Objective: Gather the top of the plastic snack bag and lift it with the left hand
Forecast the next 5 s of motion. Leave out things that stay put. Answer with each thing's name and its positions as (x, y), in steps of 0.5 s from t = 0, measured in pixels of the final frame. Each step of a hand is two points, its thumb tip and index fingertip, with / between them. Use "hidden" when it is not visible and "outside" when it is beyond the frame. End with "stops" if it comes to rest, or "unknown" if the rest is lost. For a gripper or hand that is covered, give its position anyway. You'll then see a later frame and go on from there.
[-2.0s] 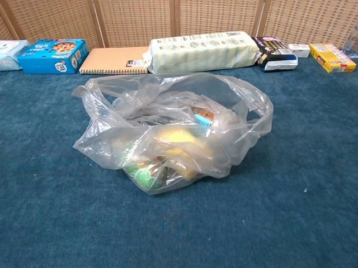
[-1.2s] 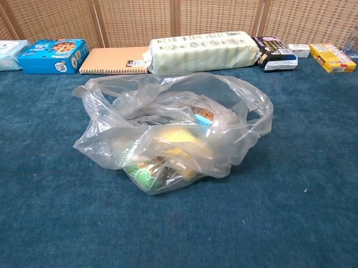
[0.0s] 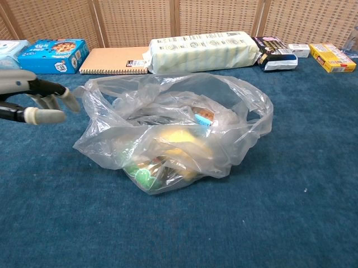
translucent plastic snack bag: (173, 130) (178, 128) (180, 125) (179, 126) (180, 125) (184, 121) (177, 113) (168, 107) (170, 113) (176, 114) (177, 108)
left robot hand: (64, 116)/(78, 109) (122, 109)/(124, 102) (139, 64)/(140, 81) (145, 62)/(152, 86) (152, 39)/(169, 78) (124, 10)/(180, 47) (67, 0)/(142, 12) (49, 0)/(110, 15) (96, 1)/(148, 52) (108, 0)/(181, 26) (72, 0)/(140, 0)

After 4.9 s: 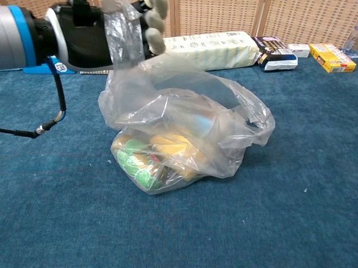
translucent plastic snack bag: (179, 110) (168, 100) (166, 99) (166, 97) (170, 95) (166, 101) (163, 103) (165, 102) (165, 101) stops
left robot hand: (84, 0)/(151, 0) (22, 0)/(95, 0) (11, 0)/(81, 0) (16, 0)/(86, 0) (28, 0)/(98, 0) (39, 0)/(112, 0) (34, 0)/(103, 0) (25, 0)/(93, 0) (20, 0)/(87, 0) stops
right robot hand: outside outside outside (321, 96)/(303, 30) (281, 100)/(261, 37) (233, 107)/(213, 47) (210, 90)/(215, 65) (233, 76)/(224, 41) (248, 77)/(227, 34) (255, 90)/(226, 46) (260, 96)/(230, 53)

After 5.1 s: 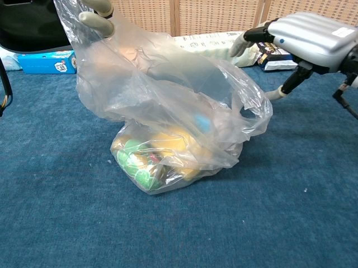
translucent plastic snack bag: (164, 99) (159, 99) (159, 99) (159, 97) (161, 93) (169, 84) (178, 78) (186, 75) (190, 75) stops
left robot hand: (18, 0)/(85, 0) (23, 0)/(92, 0) (23, 0)/(92, 0) (22, 0)/(91, 0) outside outside outside outside outside outside outside
right robot hand: (261, 97)/(231, 55) (214, 100)/(185, 50) (200, 99)/(173, 50) (191, 78)/(180, 26) (204, 37)/(211, 0) outside outside outside outside outside outside

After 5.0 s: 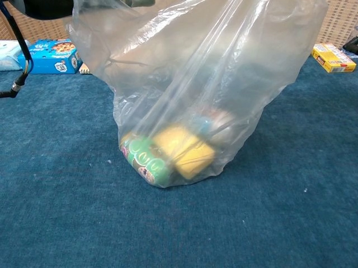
translucent plastic snack bag: (192, 75) (190, 76) (188, 77) (187, 77) (187, 78) (188, 78) (187, 80) (178, 80) (173, 79) (173, 78) (174, 77)

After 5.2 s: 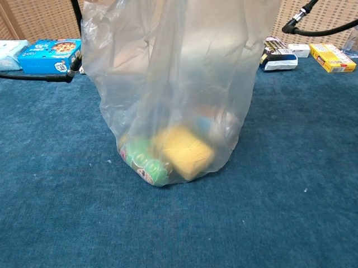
translucent plastic snack bag: (175, 76) (166, 75) (162, 75) (161, 76) (161, 76) (162, 76) (160, 76) (158, 76) (157, 75) (156, 73) (164, 71)

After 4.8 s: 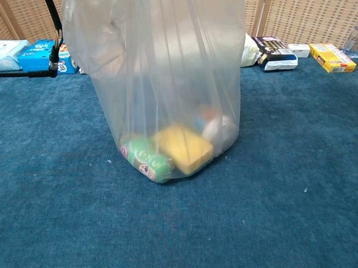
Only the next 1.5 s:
translucent plastic snack bag: (162, 73) (167, 69) (171, 58) (172, 44)

